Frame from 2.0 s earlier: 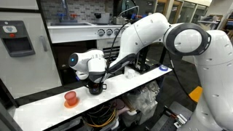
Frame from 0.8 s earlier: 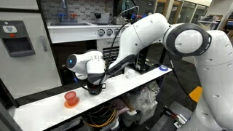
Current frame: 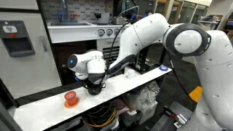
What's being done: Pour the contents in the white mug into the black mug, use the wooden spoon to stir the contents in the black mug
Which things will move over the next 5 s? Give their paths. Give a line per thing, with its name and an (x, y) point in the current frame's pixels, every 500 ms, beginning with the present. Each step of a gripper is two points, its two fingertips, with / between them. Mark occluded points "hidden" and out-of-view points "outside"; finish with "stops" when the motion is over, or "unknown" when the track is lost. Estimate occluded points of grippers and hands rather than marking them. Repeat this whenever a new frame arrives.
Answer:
wooden spoon: (100, 77) (101, 76) (101, 74) (100, 70) (99, 66) (97, 63) (96, 61) (98, 58) (106, 55) (114, 55) (117, 61)
gripper: (100, 73)/(101, 74) (102, 72)/(103, 72) (102, 70)/(103, 71) (101, 67)/(102, 68) (101, 63)/(102, 64) (99, 58)/(100, 59) (98, 58)/(99, 59) (98, 55)/(99, 57) (107, 52)/(107, 54) (117, 53)/(118, 54) (120, 60)/(120, 61)

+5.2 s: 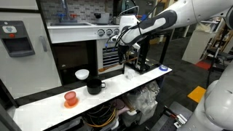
wooden spoon: (118, 64) (119, 70) (120, 72) (120, 72) (120, 72) (121, 72) (122, 73) (123, 74) (126, 75) (126, 76) (125, 79)
gripper: (120, 63)/(121, 64) (121, 68)/(122, 69) (121, 70)/(122, 71) (122, 70)/(122, 71) (122, 70)/(122, 71) (122, 70)/(122, 71) (123, 71)/(123, 72) (126, 72)/(126, 73) (127, 74)/(127, 75) (128, 75)/(128, 76) (127, 78)/(127, 79)

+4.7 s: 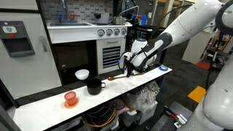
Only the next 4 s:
wooden spoon: (126, 76) (124, 80) (123, 83) (123, 84) stops
gripper: (128, 76)/(128, 77) (127, 79)/(127, 80) (125, 82)/(125, 83) (124, 84)/(124, 85) (125, 84)/(125, 85) (125, 83)/(126, 86) (124, 77)/(125, 84) (124, 61)/(125, 67) (127, 54)/(125, 60)

